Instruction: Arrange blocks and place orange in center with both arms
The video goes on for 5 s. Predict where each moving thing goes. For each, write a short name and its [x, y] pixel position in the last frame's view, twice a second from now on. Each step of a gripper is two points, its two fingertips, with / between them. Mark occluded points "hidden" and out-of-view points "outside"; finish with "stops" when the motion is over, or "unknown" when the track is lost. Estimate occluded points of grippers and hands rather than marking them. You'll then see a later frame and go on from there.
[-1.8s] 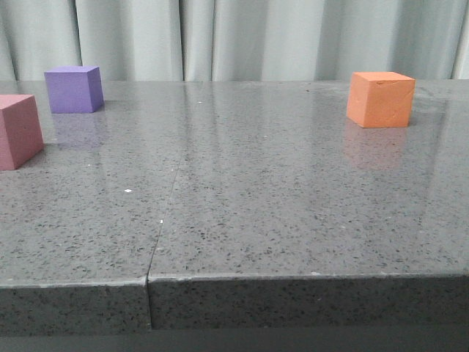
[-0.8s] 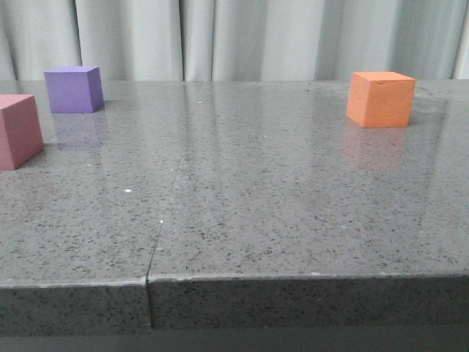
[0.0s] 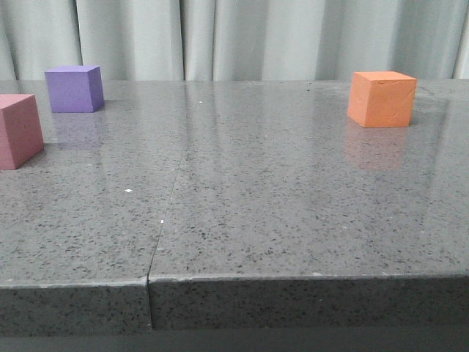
orange block: [381, 99] [381, 99] [381, 99] [381, 99] [381, 99] [381, 99] [381, 99] [381, 99] [381, 99] [377, 83] [350, 74]
right gripper: outside outside outside outside outside [402, 1]/[468, 10] [368, 55]/[430, 64] [354, 94]/[411, 97] [355, 106]/[408, 104] [351, 90]/[403, 90] [323, 80]/[374, 83]

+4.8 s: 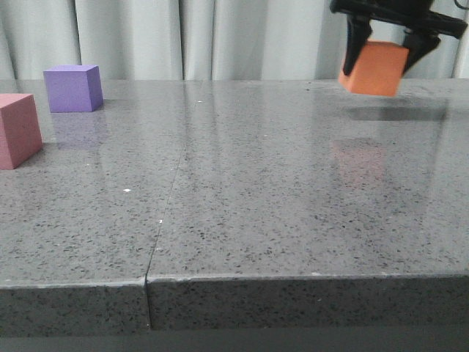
orange block: [374, 68] [315, 84] [256, 100] [242, 106] [237, 106] stops
right gripper: [347, 74]/[398, 76] [287, 90]/[339, 94] [227, 106]/[279, 113] [211, 115]/[269, 125] [201, 95]/[261, 109] [200, 51]/[262, 70] outside outside outside outside outside

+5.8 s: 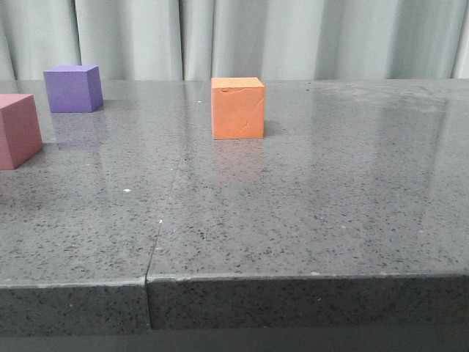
orange block: [238, 108] [238, 108] [238, 108] [238, 108] [238, 108] [238, 108] [238, 107] [237, 106] [221, 77] [149, 37] [72, 7]
left gripper: outside outside outside outside [229, 77]/[220, 67] [232, 90]/[223, 79] [238, 110]/[229, 96] [243, 126]/[233, 111] [228, 93]/[208, 82] [165, 51]/[130, 44] [95, 18]/[46, 14]

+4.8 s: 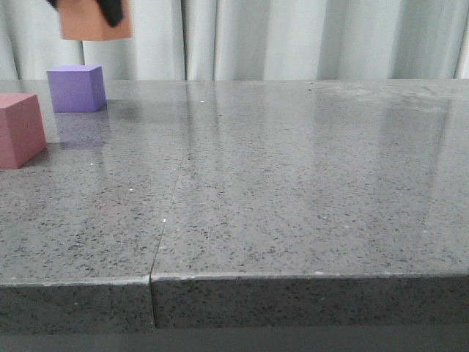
orange block: [94, 11] [40, 0] [37, 52] [42, 89] [41, 95] [41, 101] stops
left gripper: [116, 24]/[70, 20] [64, 9]/[10, 4] [62, 64]/[5, 56] [68, 99]/[8, 94] [69, 106]/[8, 100] [69, 112]/[9, 107] [71, 95]/[3, 94] [45, 42]/[0, 46] [15, 3]/[0, 6] outside outside

